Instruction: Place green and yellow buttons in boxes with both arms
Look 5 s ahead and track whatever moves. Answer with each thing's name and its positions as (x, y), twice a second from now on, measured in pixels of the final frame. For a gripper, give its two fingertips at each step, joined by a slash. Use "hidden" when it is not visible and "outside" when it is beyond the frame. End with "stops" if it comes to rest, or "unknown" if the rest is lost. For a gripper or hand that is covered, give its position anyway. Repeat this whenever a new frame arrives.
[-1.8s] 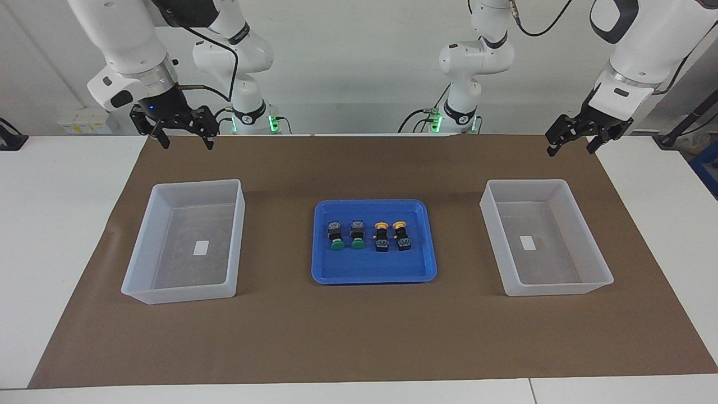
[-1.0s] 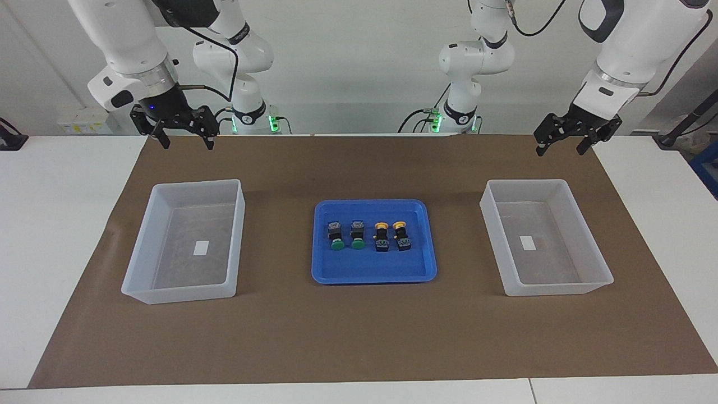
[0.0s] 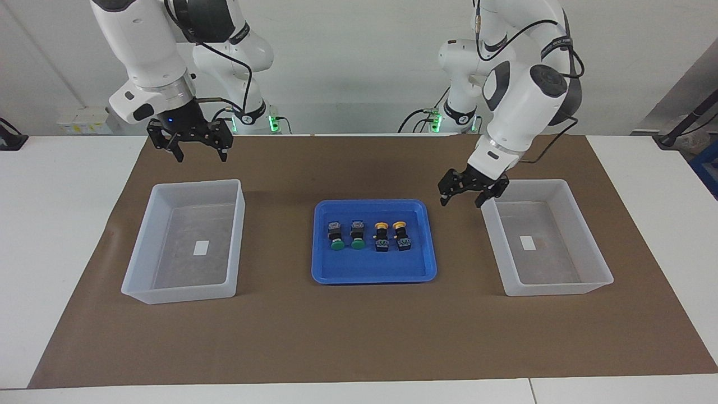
green button: (335, 236) (335, 236) (335, 236) (335, 236) (335, 236) (335, 236) (335, 236) (324, 232) (277, 224) (219, 220) (196, 233)
yellow button: (402, 236) (402, 236) (402, 236) (402, 236) (402, 236) (403, 236) (414, 234) (460, 230) (519, 229) (539, 234) (528, 239)
robot's left gripper: (445, 204)/(477, 205) (420, 213)/(449, 215) (392, 226)/(420, 226) (392, 240)/(418, 239) (396, 242)/(412, 242) (397, 242)/(409, 242) (401, 242)/(414, 242) (449, 233)/(463, 231) (516, 234)/(530, 232) (533, 239)/(547, 237) (521, 246)/(534, 244)
robot's right gripper: (182, 159)/(222, 159) (211, 174)/(250, 174) (266, 196)/(303, 194) (302, 213)/(335, 211) (314, 221)/(345, 218) (318, 225)/(345, 222) (328, 228)/(344, 225) (328, 226)/(340, 225) (278, 210)/(292, 210) (214, 207)/(229, 207) (192, 221)/(206, 220)

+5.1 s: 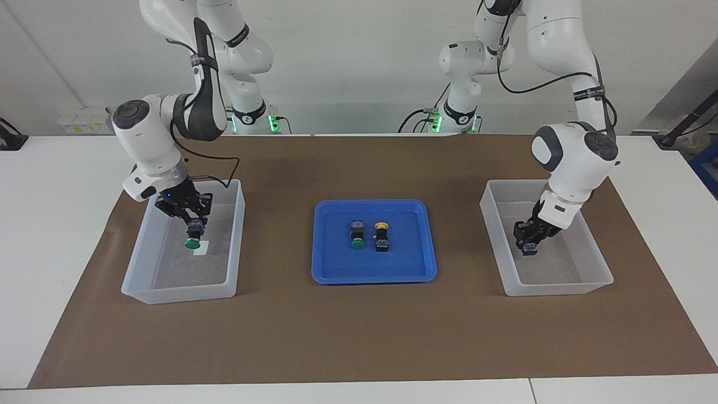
green button: (194, 235) (183, 256) (179, 261) stops
yellow button: (381, 236) (381, 236) (381, 236) (381, 236) (381, 236) (381, 236) (381, 236) (381, 236) (381, 236) (383, 237) (410, 237)
robot's left gripper: (520, 248)/(533, 246) (516, 256)/(529, 254) (513, 255)/(536, 251) (536, 226)/(563, 224) (509, 210)/(537, 207) (441, 220)/(466, 217) (408, 221)/(430, 220) (376, 236)/(397, 235) (373, 242)/(391, 241) (374, 242)/(387, 242) (394, 246)/(407, 245)
robot's right gripper: (190, 224)/(204, 223) (181, 244)/(194, 244) (175, 252)/(189, 252) (159, 251)/(191, 251) (174, 236)/(210, 234) (234, 227)/(270, 225) (283, 219)/(317, 217) (305, 219)/(334, 217) (316, 222)/(342, 220) (320, 222)/(346, 220) (326, 223)/(351, 221)

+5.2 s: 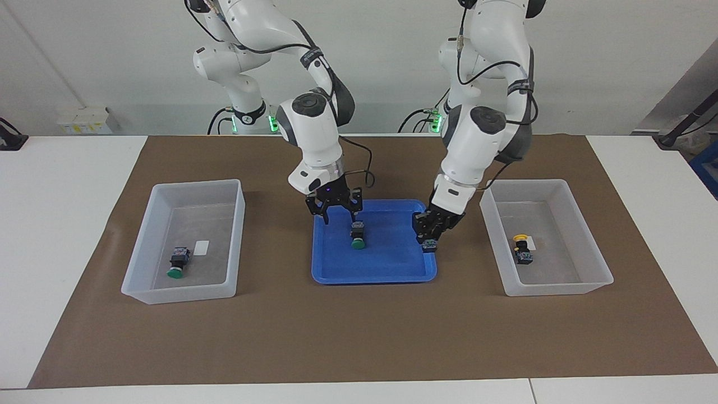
green button: (358, 235) (358, 235) (358, 235) (341, 231) (281, 223) (229, 225) (202, 236) (196, 250) (199, 263) stops
yellow button: (427, 237) (501, 240) (554, 237) (549, 241) (545, 247) stops
robot's left gripper: (418, 243)/(431, 240) (493, 245)/(507, 242) (548, 241)/(563, 240) (542, 247)/(556, 245) (538, 253)/(553, 251) (540, 249)/(565, 245) (566, 219)/(598, 217) (562, 191)/(597, 190) (544, 172)/(581, 172) (543, 172)/(580, 172) (539, 168)/(578, 168)
robot's right gripper: (327, 223)/(352, 221) (343, 224)/(366, 222) (352, 226)/(366, 224) (337, 222)/(350, 221) (283, 210)/(297, 211) (217, 210)/(231, 209) (197, 224)/(211, 222) (193, 242)/(207, 240) (195, 252)/(210, 249) (174, 248)/(208, 244) (157, 218)/(194, 217)

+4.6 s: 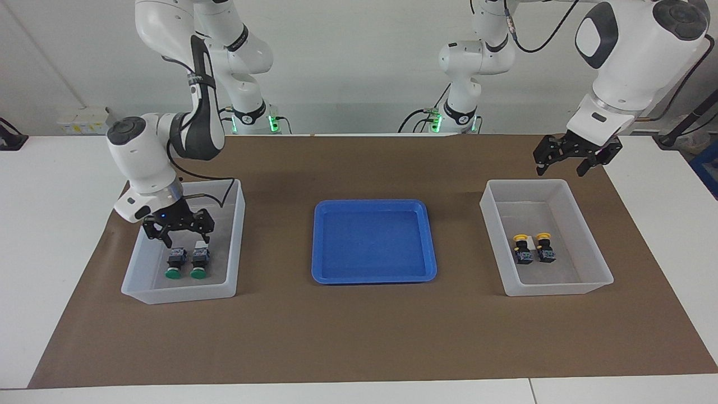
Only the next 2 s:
robot's left gripper: (543, 172)/(580, 173) (538, 167)/(577, 167) (539, 161)/(577, 161) (544, 157)/(584, 157) (538, 156)/(576, 158)
robot's right gripper: (172, 246)/(206, 242) (155, 214)/(192, 213) (140, 168)/(181, 167) (145, 152)/(185, 153) (157, 151)/(197, 150)

